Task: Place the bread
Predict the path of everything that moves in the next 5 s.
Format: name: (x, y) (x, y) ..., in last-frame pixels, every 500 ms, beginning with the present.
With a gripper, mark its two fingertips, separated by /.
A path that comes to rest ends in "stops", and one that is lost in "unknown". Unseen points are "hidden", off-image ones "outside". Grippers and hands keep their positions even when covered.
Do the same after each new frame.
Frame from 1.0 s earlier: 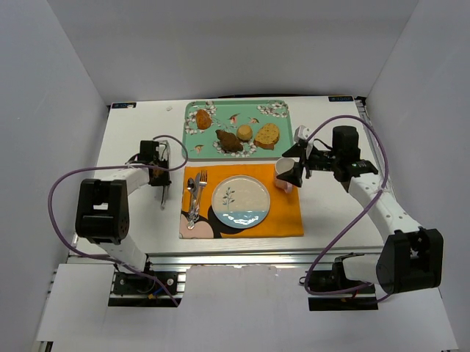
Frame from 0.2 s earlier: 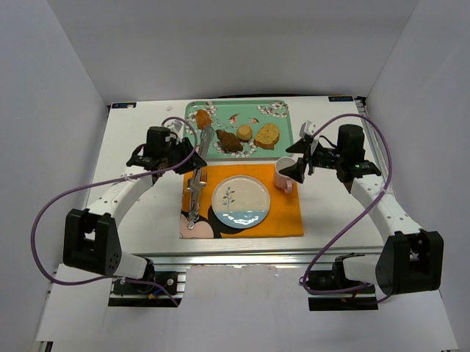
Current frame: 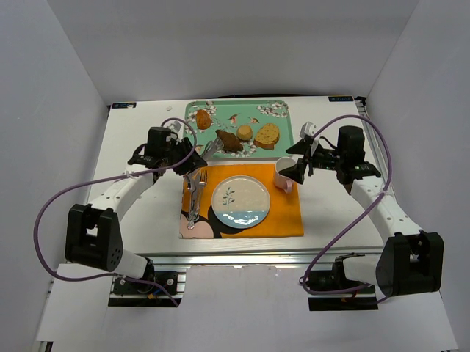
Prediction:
brown croissant: (229, 141) (229, 141) (231, 139) (230, 141) (230, 142) (240, 169) (248, 191) (245, 188) (245, 191) stops
metal tongs: (203, 159) (207, 156) (210, 153) (211, 154) (211, 155) (215, 183) (217, 203) (216, 200) (215, 197) (179, 176) (167, 171)
robot's left gripper: (198, 167)/(207, 162) (200, 166)/(209, 161) (204, 162)/(213, 157) (206, 162)/(214, 157) (206, 161)/(212, 157) (202, 181)/(208, 179) (212, 209)/(218, 207) (210, 208)/(219, 204) (208, 204)/(218, 201) (180, 181)/(183, 180) (152, 180)/(157, 180)

